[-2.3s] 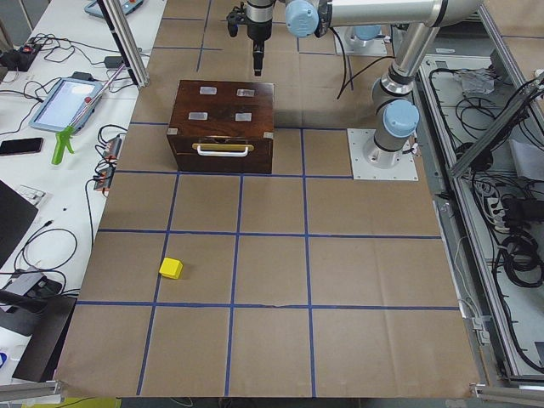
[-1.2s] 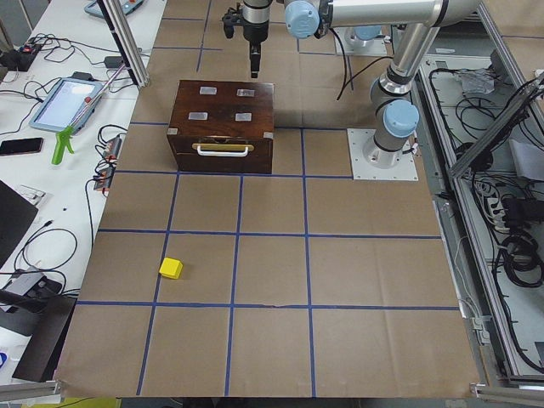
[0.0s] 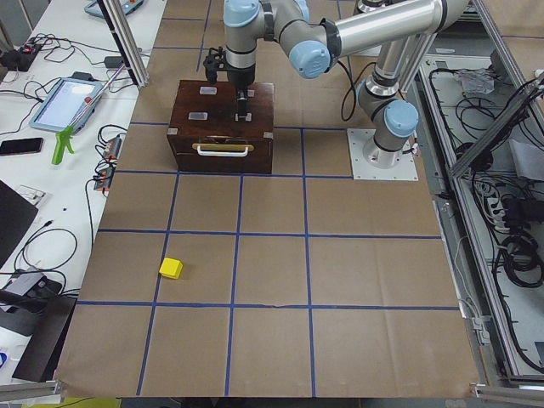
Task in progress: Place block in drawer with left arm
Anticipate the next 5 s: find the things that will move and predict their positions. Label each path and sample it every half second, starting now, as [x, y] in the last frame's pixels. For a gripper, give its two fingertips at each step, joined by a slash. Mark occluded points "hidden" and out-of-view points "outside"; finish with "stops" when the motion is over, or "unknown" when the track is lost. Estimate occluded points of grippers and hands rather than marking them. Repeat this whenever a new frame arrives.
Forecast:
wooden drawer with white handle: [222, 141] [222, 141] [222, 141] [222, 141] [222, 141] [222, 141] [222, 141] [222, 144] [221, 147] [221, 151] [220, 156]
robot's left gripper: [241, 122]/[240, 101] [226, 151]/[225, 127] [224, 164]/[224, 138] [224, 166]/[225, 141] [222, 170]/[223, 145] [221, 174]/[222, 150] [219, 178]/[220, 154] [218, 180]/[220, 156] [217, 186]/[218, 161] [217, 195]/[218, 170] [217, 206]/[218, 180]

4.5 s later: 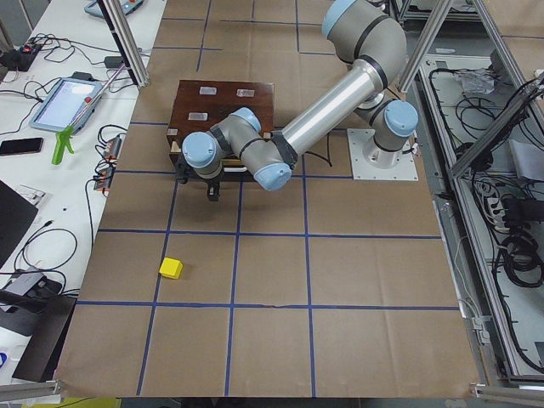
wooden drawer with white handle: [221, 150] [220, 156] [220, 160] [219, 165] stops
robot's left gripper: [217, 194]/[218, 169] [217, 205]/[218, 180] [217, 209]/[218, 184] [218, 219]/[219, 193] [212, 221]/[214, 194] [200, 229]/[203, 202] [176, 249]/[181, 220] [160, 266]/[166, 237] [160, 273]/[166, 245] [166, 277]/[171, 250] [169, 277]/[173, 254]

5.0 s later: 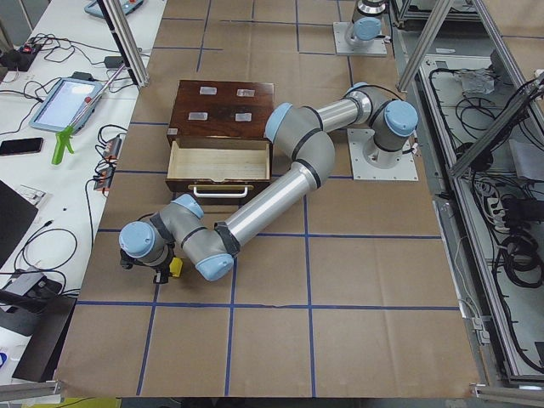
yellow block: [173, 267] [175, 250] [178, 233] [197, 208] [216, 183] [227, 169] [232, 160] [237, 153] [236, 161] [235, 166] [235, 166]
robot's left gripper: [169, 277]/[173, 255] [167, 269]/[170, 253] [175, 242]/[177, 225] [196, 219]/[197, 201] [220, 198]/[219, 182] [225, 161]/[224, 147] [235, 151]/[234, 138] [237, 162]/[237, 149] [236, 169]/[236, 156] [231, 168]/[232, 147] [232, 156]/[232, 134]

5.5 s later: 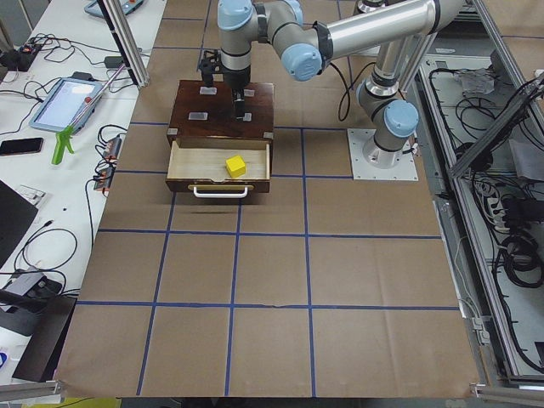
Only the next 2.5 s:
robot's left gripper: [239, 123]/[236, 102] [251, 91]/[247, 72] [259, 75]/[256, 58] [260, 73]/[260, 56] stops

